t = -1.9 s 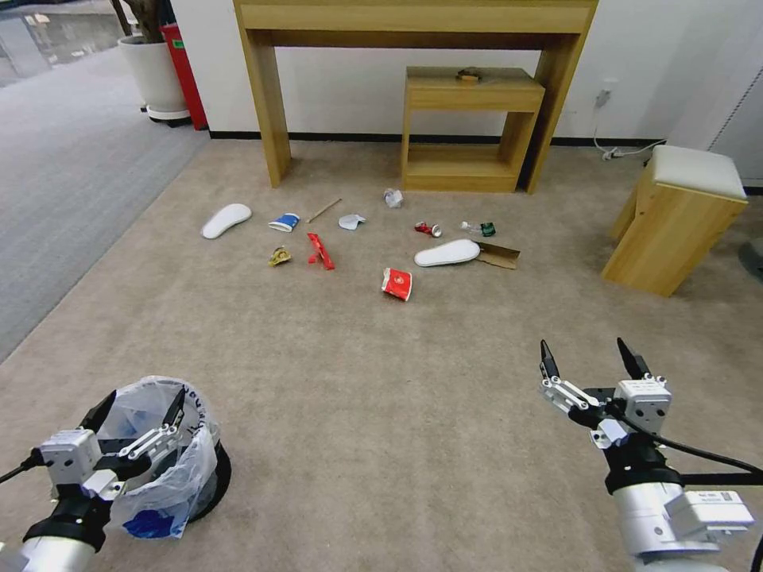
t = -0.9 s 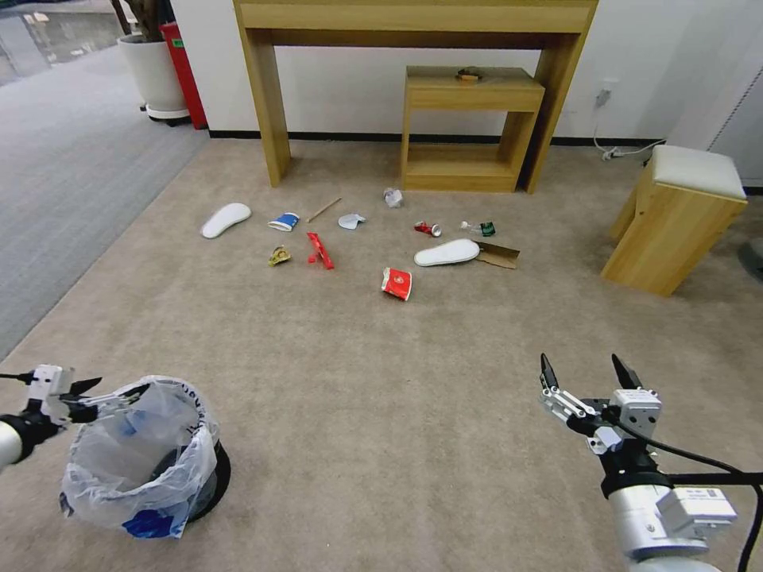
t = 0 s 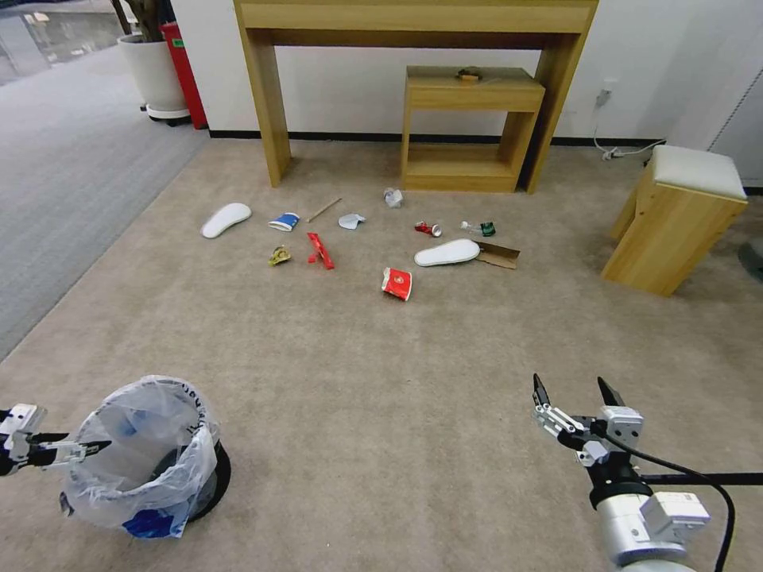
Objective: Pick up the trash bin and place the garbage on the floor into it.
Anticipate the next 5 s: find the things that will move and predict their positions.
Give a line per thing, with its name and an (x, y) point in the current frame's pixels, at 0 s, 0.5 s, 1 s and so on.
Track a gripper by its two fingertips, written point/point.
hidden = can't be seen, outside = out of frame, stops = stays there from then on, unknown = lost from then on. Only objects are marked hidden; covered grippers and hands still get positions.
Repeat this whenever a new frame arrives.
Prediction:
trash bin with plastic liner: (148, 456) (148, 456) (148, 456) (150, 456) (156, 455) (145, 474) (134, 492) (143, 495) (161, 481) (176, 478) (181, 477)
crushed red paper cup: (397, 284) (397, 284) (397, 284) (397, 284) (397, 284) (397, 284) (397, 284) (397, 284) (399, 286) (410, 301) (430, 328)
long red wrapper: (321, 251) (321, 251) (321, 251) (321, 251) (321, 251) (321, 251) (321, 251) (321, 251) (322, 253) (329, 265) (341, 286)
crumpled yellow wrapper: (280, 256) (280, 256) (280, 256) (280, 256) (280, 256) (280, 256) (280, 256) (280, 256) (281, 258) (287, 271) (296, 293)
robot's left gripper: (63, 441)/(108, 447) (83, 440)/(125, 445) (85, 448)/(120, 451) (105, 449)/(114, 450) (114, 439)/(114, 439) (59, 454)/(59, 454) (73, 497)/(73, 497) (77, 521)/(78, 520) (103, 497)/(103, 496) (121, 488)/(121, 488) (129, 480)/(129, 480)
robot's right gripper: (600, 381)/(536, 377) (598, 384)/(535, 380) (598, 383)/(535, 379) (598, 383)/(534, 378) (600, 382)/(537, 377) (606, 380)/(542, 374) (608, 376)/(542, 371) (618, 370)/(550, 364) stops

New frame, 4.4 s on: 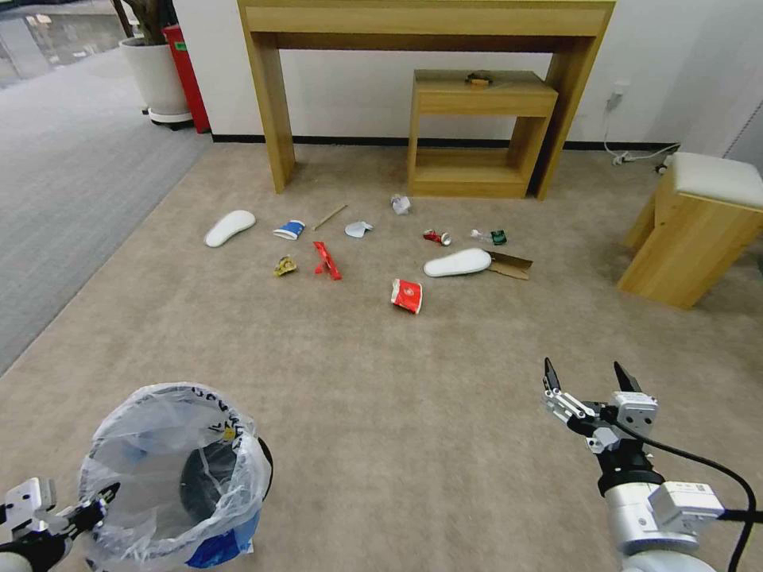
trash bin with plastic liner: (175, 478) (180, 477) (184, 477) (186, 476) (183, 469) (182, 458) (183, 456) (184, 454) (185, 451) (190, 443) (199, 434)
crushed red paper cup: (407, 296) (426, 323) (446, 350) (467, 381) (480, 404) (480, 404) (480, 404) (480, 404) (480, 403) (487, 404) (422, 381)
long red wrapper: (327, 261) (339, 282) (351, 303) (362, 327) (370, 343) stops
crumpled yellow wrapper: (285, 267) (295, 288) (304, 310) (313, 335) (318, 353) (318, 353) (318, 353) (318, 353) (318, 353) (318, 353) hidden
robot's left gripper: (117, 489)/(117, 489) (128, 481)/(128, 481) (129, 477)/(129, 477) (127, 483)/(128, 483) (125, 478)/(125, 477) (121, 469)/(121, 469) (124, 465)/(125, 465) (128, 462)/(129, 461) (130, 460)/(130, 460) (133, 454)/(133, 454) (140, 438)/(140, 437)
robot's right gripper: (617, 366)/(548, 361) (615, 368)/(547, 364) (616, 369)/(548, 364) (617, 368)/(549, 362) (592, 378)/(538, 369) (525, 387)/(483, 383) (491, 400)/(453, 394) (486, 400)/(451, 394) (485, 402)/(466, 398) (482, 400)/(481, 400) (481, 354)/(480, 354)

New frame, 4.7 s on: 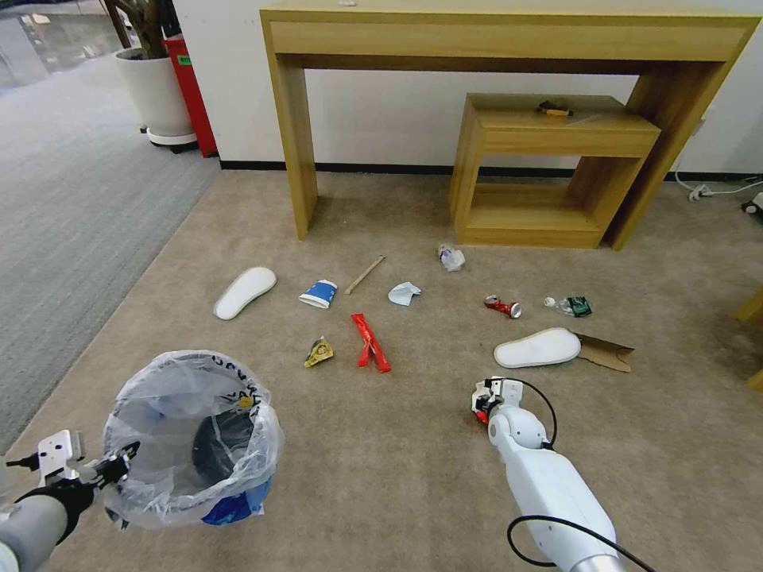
trash bin with plastic liner: (193, 439) (203, 432) (213, 425) (219, 419) (220, 415) (219, 413) (213, 413) (207, 413) (186, 431) (151, 472) (140, 488)
crushed red paper cup: (492, 404) (375, 366) (258, 329) (179, 340) (193, 379) (213, 368) (220, 397) (226, 426) (211, 453) (179, 492) (169, 506)
robot's left gripper: (138, 447)/(138, 446) (139, 435)/(140, 435) (155, 429)/(155, 429) (168, 421)/(168, 421) (171, 418)/(171, 418) (170, 418)/(171, 418) (168, 416)/(168, 416) (162, 416)/(163, 416) (130, 439)/(130, 439) (87, 481)/(87, 481) (83, 498)/(84, 498)
robot's right gripper: (489, 395)/(489, 395) (461, 302)/(461, 302) (284, 254)/(283, 254) (172, 353)/(172, 353) (201, 379)/(187, 388) (222, 368)/(178, 395) (234, 377)/(179, 407) (239, 372)/(183, 402) (339, 299)/(293, 315) (475, 322)/(433, 332) (510, 346)/(464, 353)

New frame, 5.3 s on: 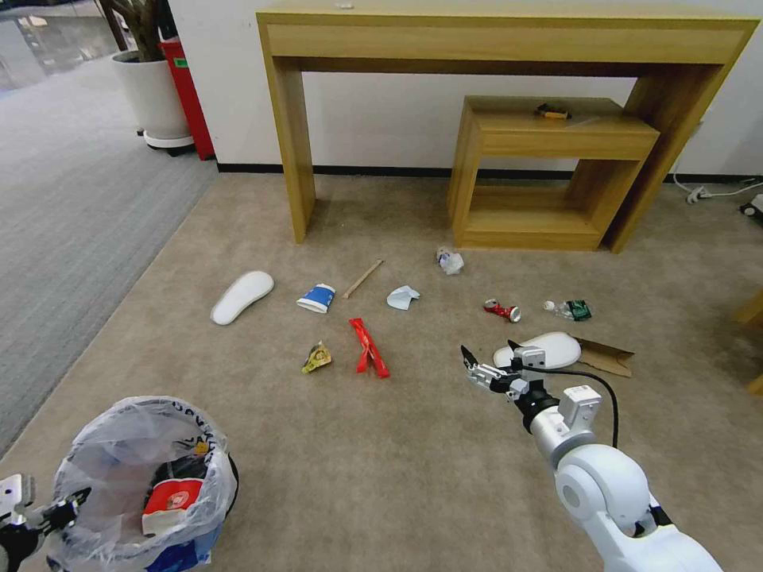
trash bin with plastic liner: (143, 487) (149, 485) (154, 484) (154, 485) (150, 489) (145, 491) (143, 489) (144, 484) (148, 475) (158, 462) (171, 450)
crushed red paper cup: (173, 505) (179, 504) (183, 503) (183, 504) (180, 508) (175, 511) (173, 509) (173, 505) (176, 496) (185, 482) (197, 469)
long red wrapper: (368, 349) (388, 378) (413, 405) (433, 418) (432, 417) (432, 417) (432, 416) (430, 396) (372, 316) (211, 316) (153, 371)
crumpled yellow wrapper: (317, 359) (334, 389) (356, 417) (375, 431) (373, 430) (373, 430) (373, 430) (373, 430) (373, 430) (373, 430) hidden
robot's left gripper: (88, 494)/(88, 493) (94, 490)/(94, 489) (102, 489)/(102, 489) (100, 493)/(100, 493) (93, 500)/(93, 500) (90, 502)/(90, 501) (90, 498)/(90, 498) (90, 494)/(90, 494) (95, 481)/(95, 481) (102, 468)/(103, 468) (120, 453)/(120, 452)
robot's right gripper: (510, 342)/(463, 348) (508, 344)/(461, 350) (502, 355)/(457, 360) (480, 376)/(441, 381) (446, 397)/(410, 399) (445, 400)/(413, 401) (435, 399)/(420, 399) (431, 390)/(430, 390) (360, 281)/(359, 281) (129, 294)/(128, 294) (125, 363)/(124, 364)

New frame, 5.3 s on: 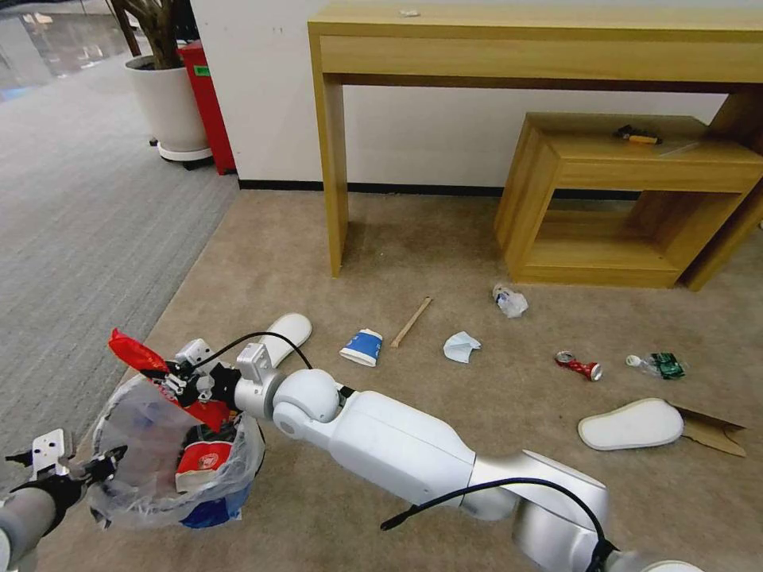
trash bin with plastic liner: (178, 448) (164, 459) (153, 468) (152, 467) (152, 466) (153, 464) (156, 461) (159, 458) (175, 455) stops
crushed red paper cup: (204, 466) (191, 479) (180, 489) (181, 488) (181, 487) (182, 485) (185, 481) (188, 478) (202, 477) stops
long red wrapper: (170, 380) (173, 416) (175, 444) (176, 443) (176, 442) (178, 440) (181, 437) (184, 435) (201, 435) (213, 435) (214, 438)
crumpled yellow wrapper: hidden hidden (373, 430) (371, 432) (369, 433) (365, 424) (356, 398) (347, 373) (257, 342) (163, 433) (179, 462)
robot's left gripper: (125, 450)/(125, 450) (117, 457)/(117, 457) (97, 476)/(97, 476) (93, 479)/(94, 479) (99, 474)/(100, 474) (99, 469)/(99, 469) (100, 466)/(100, 466) (108, 463)/(108, 463) (125, 460)/(125, 460) (125, 454)/(125, 454) (124, 454)/(125, 453)
robot's right gripper: (151, 366)/(143, 374) (156, 327)/(119, 354) (279, 300)/(236, 319) (377, 396)/(343, 409) (372, 413)/(340, 425) (363, 420)/(348, 426) (356, 413)/(356, 413) (342, 344)/(342, 344) (233, 298)/(232, 298) (139, 400)/(139, 401) (177, 359)/(150, 384)

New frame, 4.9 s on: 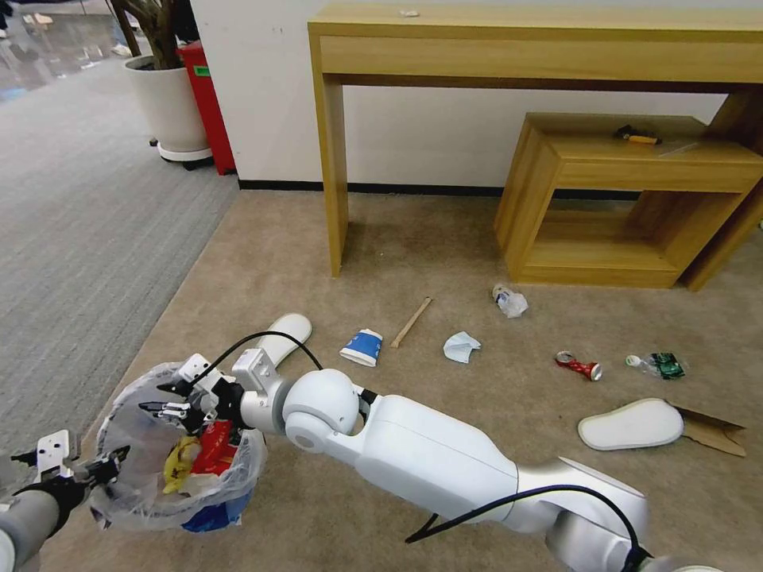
trash bin with plastic liner: (179, 448) (168, 456) (169, 460) (173, 459) (176, 459) stops
crushed red paper cup: (206, 469) (196, 479) (198, 482) (202, 481) (204, 481) stops
long red wrapper: (217, 436) (205, 444) (206, 448) (210, 447) stops
robot's left gripper: (127, 452)/(127, 451) (113, 462)/(113, 462) (118, 462)/(118, 462) (121, 463)/(121, 463) (123, 463)/(123, 462) stops
robot's right gripper: (164, 383)/(144, 403) (321, 287)/(280, 309) (413, 326)/(373, 336) (437, 330)/(396, 337) (454, 336)/(412, 342) (452, 339)/(410, 346) (454, 341)/(411, 348) (456, 344)/(414, 350) (456, 346)/(414, 351) (454, 347)/(412, 352) (445, 377)/(408, 378)

